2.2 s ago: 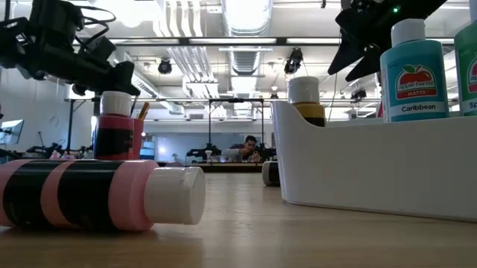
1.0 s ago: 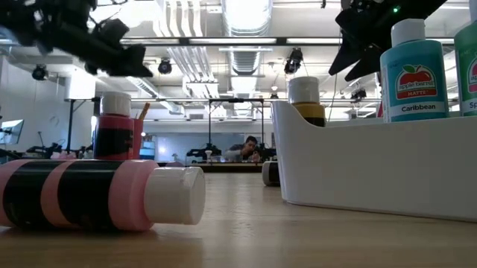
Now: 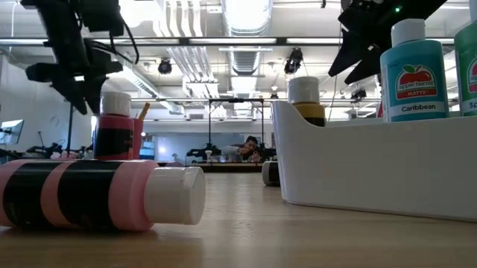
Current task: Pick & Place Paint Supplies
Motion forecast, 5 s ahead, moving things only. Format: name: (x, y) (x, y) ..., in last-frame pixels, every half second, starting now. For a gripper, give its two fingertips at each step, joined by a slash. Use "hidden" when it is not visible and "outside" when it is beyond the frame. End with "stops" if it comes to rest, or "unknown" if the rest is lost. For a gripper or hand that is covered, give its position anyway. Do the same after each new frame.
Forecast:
red cup: (127, 147) (127, 147) (127, 147) (131, 147) (131, 147) (131, 147) (131, 147) (131, 147) (131, 147) (133, 147) (139, 147)
wide orange-bristled paintbrush: (133, 137) (133, 137) (133, 137) (136, 138) (136, 138) (136, 138) (136, 138) (136, 138) (136, 138) (139, 138) (144, 138)
robot's left gripper: (84, 112)/(95, 112) (59, 137)/(70, 138) (66, 151)/(74, 154) (74, 156)/(82, 160) (75, 145)/(83, 148) (76, 135)/(85, 137) (89, 128)/(97, 130) (98, 134)/(106, 135) (106, 135)/(115, 137) (110, 144)/(119, 145) (117, 142)/(125, 143)
robot's right gripper: (329, 76)/(344, 83) (330, 75)/(344, 82) (326, 63)/(341, 73) (325, 60)/(339, 69) (325, 60)/(340, 69) (313, 54)/(326, 65) stops

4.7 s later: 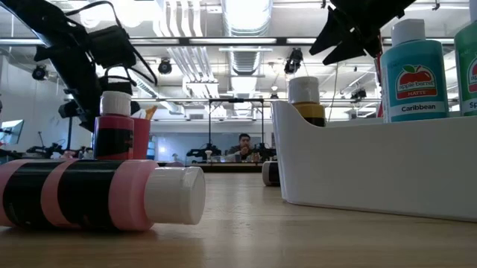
robot's left gripper: (114, 143)/(122, 144) (121, 140)/(130, 141) (75, 145)/(85, 147) (69, 153)/(80, 156) (69, 163)/(80, 167) (72, 171)/(83, 175) (66, 175)/(75, 179) (62, 184)/(66, 185) (66, 181)/(66, 181) (99, 146)/(99, 146) (146, 78)/(146, 78)

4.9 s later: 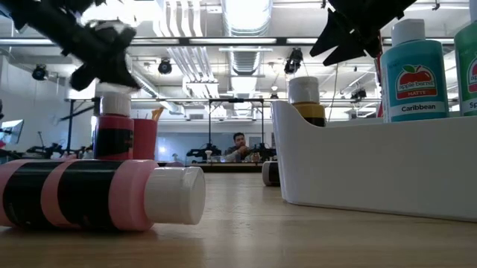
thin black paintbrush: (100, 104) (141, 66) (148, 82) (145, 99) (146, 117) (145, 128) (145, 135) (145, 139) stops
robot's left gripper: (139, 89)/(139, 89) (161, 34)/(161, 34) (166, 47)/(166, 47) (157, 70)/(157, 70) (162, 85)/(162, 85) (158, 98)/(158, 98) (159, 108)/(159, 108) (157, 100)/(161, 99) (157, 80)/(162, 78) (173, 49)/(176, 44) (166, 18)/(160, 6)

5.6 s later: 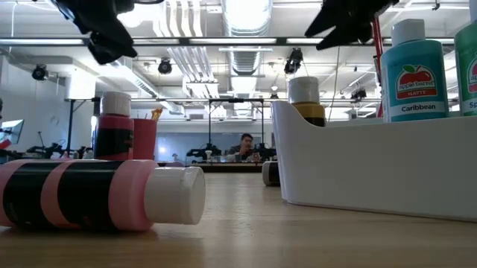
black paintbrush with orange bristles: hidden hidden hidden hidden hidden hidden hidden hidden (102, 78) (108, 64) (122, 62)
robot's left gripper: (135, 57)/(132, 46) (98, 71)/(94, 58) (93, 116)/(89, 109) (96, 140)/(86, 139) (98, 156)/(87, 158) (90, 179)/(79, 182) (85, 193)/(78, 196) (85, 189)/(84, 190) (129, 104)/(128, 104) (140, 19)/(140, 19) (157, 19)/(157, 19)
robot's right gripper: (306, 38)/(316, 50) (302, 19)/(310, 33) (302, 19)/(310, 34) (302, 19)/(311, 35) (303, 20)/(310, 34) stops

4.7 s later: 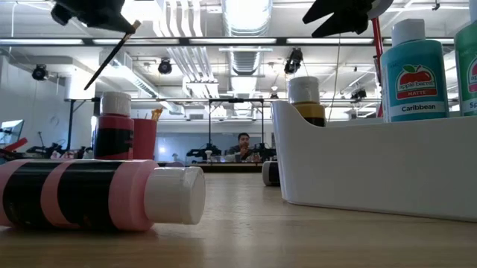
black paintbrush with orange bristles: (112, 55) (129, 66) (143, 77) (141, 90) (141, 105) (143, 121) (145, 132) (146, 133) stops
robot's left gripper: (134, 29)/(134, 29) (160, 23)/(161, 23) (149, 53)/(150, 53) (148, 67)/(148, 67) (148, 85)/(148, 85) (152, 104)/(153, 104) (153, 113)/(154, 113) (151, 109)/(157, 109) (166, 64)/(170, 61) (195, 37)/(195, 31) (200, 34)/(200, 27)
robot's right gripper: (303, 23)/(312, 37) (304, 24)/(312, 37) (305, 31)/(314, 43) (305, 33)/(315, 44) (306, 33)/(314, 44) (305, 33)/(315, 44) (306, 34)/(315, 44) (305, 34)/(315, 44) (309, 41)/(320, 52) (351, 92)/(367, 95) (369, 128)/(380, 124)

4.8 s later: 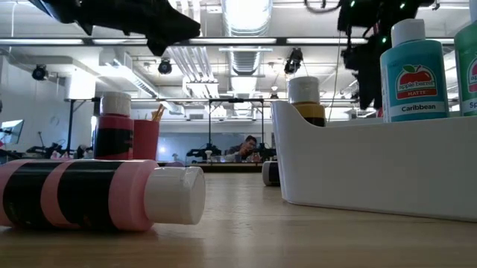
dark blue paint bottle: hidden hidden hidden hidden hidden hidden hidden hidden hidden (312, 93) (300, 36)
robot's right gripper: (361, 110)/(374, 109) (370, 145)/(379, 138) (377, 159)/(387, 151) (383, 169)/(391, 160) (386, 177)/(392, 169) (387, 169)/(390, 163) (397, 174)/(398, 168) (393, 175)/(394, 171) (388, 168)/(389, 165) (309, 108)/(311, 109) (286, 8)/(286, 16)

